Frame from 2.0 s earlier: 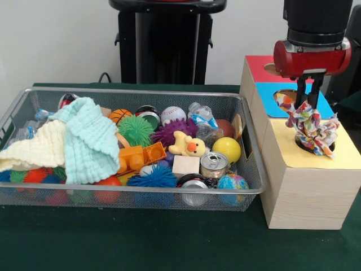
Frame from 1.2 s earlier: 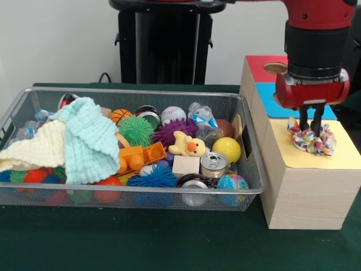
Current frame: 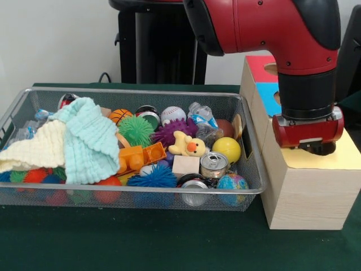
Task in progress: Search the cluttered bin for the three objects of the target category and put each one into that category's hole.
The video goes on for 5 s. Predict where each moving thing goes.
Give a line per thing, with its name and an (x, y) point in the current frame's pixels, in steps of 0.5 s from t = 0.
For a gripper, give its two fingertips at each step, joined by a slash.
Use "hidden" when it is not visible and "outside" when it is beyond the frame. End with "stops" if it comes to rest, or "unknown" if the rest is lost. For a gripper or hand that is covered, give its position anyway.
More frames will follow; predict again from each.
colorful polka-dot cloth: hidden hidden hidden hidden (314, 130) (318, 102) (316, 102) (310, 112) (291, 138) (289, 144) (292, 143)
gripper: (317, 174)/(307, 175) (316, 168)/(308, 169) (306, 167)/(306, 167) (304, 152)/(304, 152) (318, 106)/(318, 106) (322, 96)/(322, 96) (320, 97)/(320, 97) (303, 121)/(303, 121) (289, 140)/(289, 140) (293, 140)/(293, 140) (296, 140)/(296, 140)

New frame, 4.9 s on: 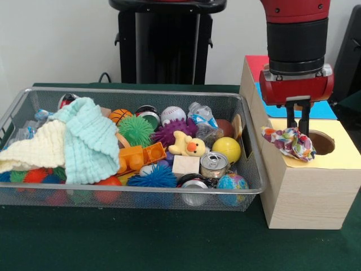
colorful polka-dot cloth: (292, 143) (296, 141) (306, 138) (310, 144) (310, 145) (310, 145) (309, 145) (310, 145) (310, 151) stops
gripper: (295, 140)/(295, 140) (301, 140)/(301, 140) (306, 138)/(306, 138) (310, 143)/(310, 143) (311, 144)/(310, 145) (313, 144)/(308, 145) (313, 141)/(307, 142) (317, 131)/(307, 133) (321, 125)/(306, 128) (326, 117)/(306, 121) (321, 105)/(297, 109)

